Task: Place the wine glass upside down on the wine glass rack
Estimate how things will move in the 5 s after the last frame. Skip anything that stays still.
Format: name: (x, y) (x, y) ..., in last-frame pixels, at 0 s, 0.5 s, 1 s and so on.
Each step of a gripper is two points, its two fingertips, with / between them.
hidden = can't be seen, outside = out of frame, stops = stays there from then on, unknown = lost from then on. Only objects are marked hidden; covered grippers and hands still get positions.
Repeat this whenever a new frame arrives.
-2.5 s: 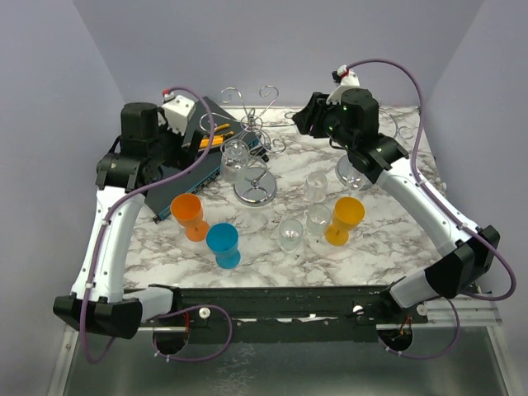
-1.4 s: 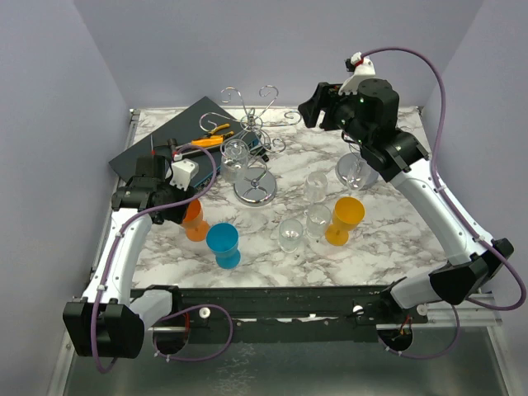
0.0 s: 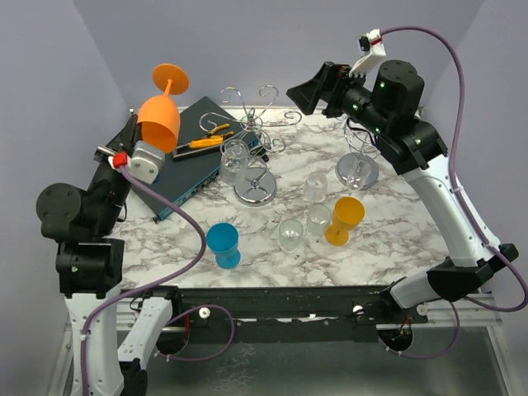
orange wine glass: (163, 111) (183, 101) (193, 100) (196, 105) (199, 109) (201, 106) (235, 123) (252, 156) (250, 165) (241, 171) (236, 163)
robot's left gripper: (139, 114)/(140, 115) (160, 105)/(161, 105) (175, 114)/(175, 115) (180, 124)/(180, 125) (184, 132)/(184, 132) (176, 131)/(196, 144) (164, 120)/(190, 143) (192, 110)/(209, 140) (210, 121)/(218, 146) (214, 120)/(220, 138) (216, 129)/(217, 130)
robot's right gripper: (288, 91)/(314, 90) (258, 93)/(270, 93) (220, 119)/(224, 110) (210, 96)/(217, 88) (202, 84)/(202, 83) (207, 77)/(208, 77) (250, 88)/(252, 87) (241, 139)/(242, 137) (237, 146)/(238, 144) (227, 152)/(228, 151) (216, 154)/(221, 140)

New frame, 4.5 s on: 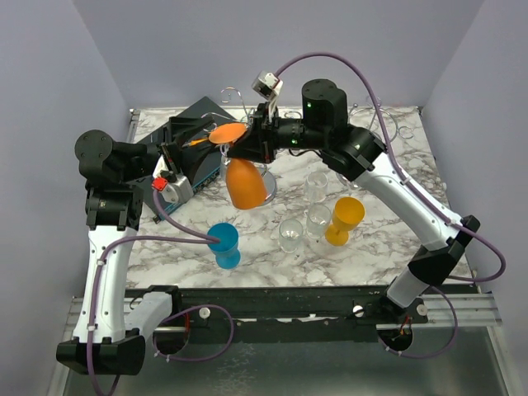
orange wine glass: (241, 171) (236, 163) (234, 158) (234, 155) (236, 152) (253, 153) (280, 154) (299, 152) (295, 148) (284, 150) (280, 156)
robot's left gripper: (214, 120)/(220, 138) (216, 129)/(217, 130) (216, 126)/(216, 127) (215, 124)/(215, 125) (214, 122)/(215, 124) (208, 108)/(218, 137) (191, 89)/(214, 128) (184, 104)/(210, 135) (182, 111)/(208, 141) stops
robot's right gripper: (227, 153)/(228, 151) (216, 153)/(221, 141) (237, 177)/(248, 150) (234, 181)/(246, 153) (231, 179)/(242, 154) (246, 180)/(258, 157) (274, 181)/(293, 163) (291, 171)/(313, 160) (286, 167)/(308, 157) (276, 172)/(295, 160) (271, 181)/(287, 168)

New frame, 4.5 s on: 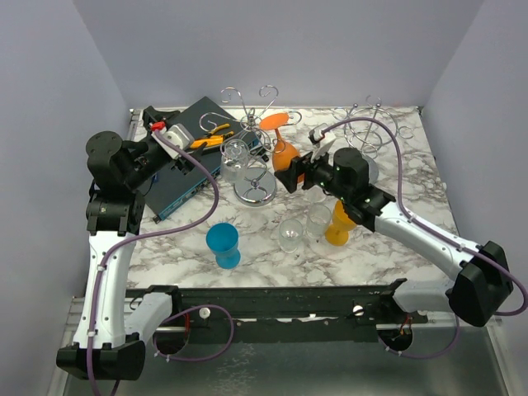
orange wine glass: (284, 150) (280, 156) (277, 162) (279, 167) (278, 169) (276, 165) (275, 166) (274, 165) (274, 165) (271, 165) (264, 167)
clear wine glass: (234, 163) (234, 163) (234, 163) (234, 163) (234, 163) (234, 163) (234, 163) (234, 163) (233, 161) (231, 159) (224, 156)
robot's left gripper: (180, 112)/(206, 141) (180, 112)/(205, 142) (180, 112)/(205, 142) (181, 112)/(206, 141) (180, 111)/(206, 141) (179, 109)/(205, 136) (176, 111)/(202, 127) (183, 119)/(205, 132) (189, 123)/(206, 132) (194, 119)/(206, 124) (197, 116)/(208, 122)
robot's right gripper: (276, 172)/(296, 160) (271, 181)/(287, 167) (273, 187)/(288, 172) (276, 190)/(291, 176) (274, 192)/(293, 176) (287, 167)/(308, 152) (291, 108)/(312, 102) (293, 106)/(309, 103) (295, 112)/(306, 110) (298, 114)/(299, 114) (298, 122)/(298, 122)

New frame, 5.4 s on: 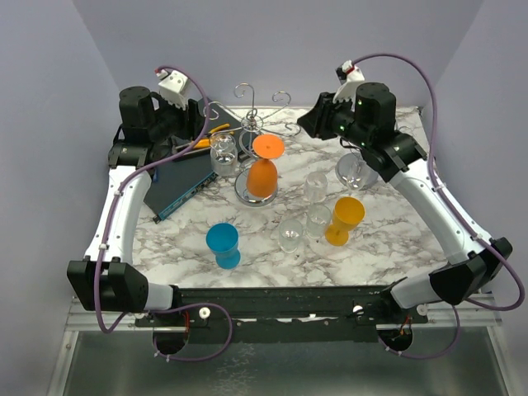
orange wine glass: (264, 168) (262, 170) (262, 169) (262, 168) (263, 169) (263, 170) (257, 171) (243, 168) stops
clear wine glass: (224, 155) (223, 155) (223, 155) (223, 155) (223, 155) (223, 155) (220, 152) (216, 142) stops
robot's left gripper: (194, 112)/(208, 118) (168, 92)/(198, 105) (227, 99)/(248, 117) (241, 103)/(261, 119) (246, 111)/(256, 120) (247, 115)/(251, 119) (248, 116)/(251, 118) stops
robot's right gripper: (298, 120)/(305, 119) (296, 90)/(310, 87) (292, 90)/(306, 89) (290, 93)/(300, 93) (287, 96)/(292, 97) (289, 97)/(289, 97) (295, 103)/(295, 103) (299, 118)/(299, 118) (294, 135)/(299, 136) (288, 98)/(303, 98) (292, 105)/(293, 105)

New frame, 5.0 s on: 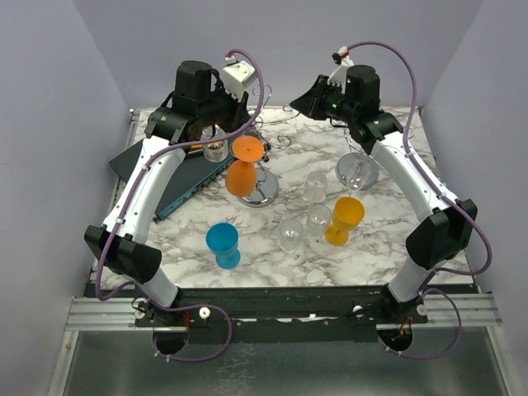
orange wine glass: (243, 168) (240, 168) (230, 161) (219, 153) (218, 147) (215, 144) stops
clear wine glass: (215, 142) (215, 139) (216, 129) (217, 118) (223, 112) (228, 108) stops
robot's left gripper: (245, 114)/(247, 116) (247, 114)/(249, 116) (245, 113)/(248, 115) (243, 111)/(245, 113) (243, 109)/(246, 111) (233, 101)/(248, 112) (219, 97)/(247, 116) (201, 110)/(232, 129) (197, 124)/(228, 142) stops
robot's right gripper: (291, 105)/(293, 105) (295, 110)/(297, 110) (297, 123)/(298, 123) (290, 132)/(291, 133) (284, 141)/(286, 142) (284, 143)/(293, 145) (295, 140)/(317, 143) (304, 190)/(325, 189) (295, 220)/(308, 218) (292, 227)/(302, 224) (295, 233)/(301, 231)

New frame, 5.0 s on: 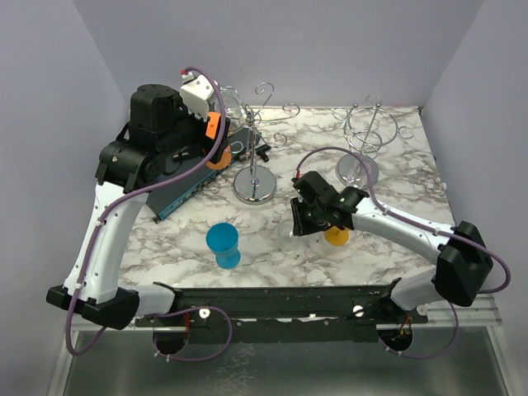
clear textured wine glass: (290, 237) (288, 229) (282, 194) (275, 170) (267, 154) (261, 154) (253, 158) (248, 162) (245, 167) (242, 176) (237, 183)
robot's left gripper: (197, 124)/(228, 142) (197, 124)/(228, 142) (205, 127)/(235, 146) (217, 137)/(243, 159) (227, 146)/(247, 167) (236, 152)/(245, 162) (234, 153)/(236, 155) (225, 147)/(227, 149) (223, 144)/(225, 147) (221, 145)/(222, 148) (222, 156)/(222, 159)
robot's right gripper: (295, 233)/(301, 231) (295, 227)/(296, 227) (302, 183)/(302, 183) (303, 152)/(303, 151) (283, 145)/(284, 145) (277, 146)/(277, 145) (267, 157)/(273, 151) (266, 167)/(278, 156) (265, 173)/(280, 161) (264, 180)/(281, 167) (262, 178)/(280, 160)

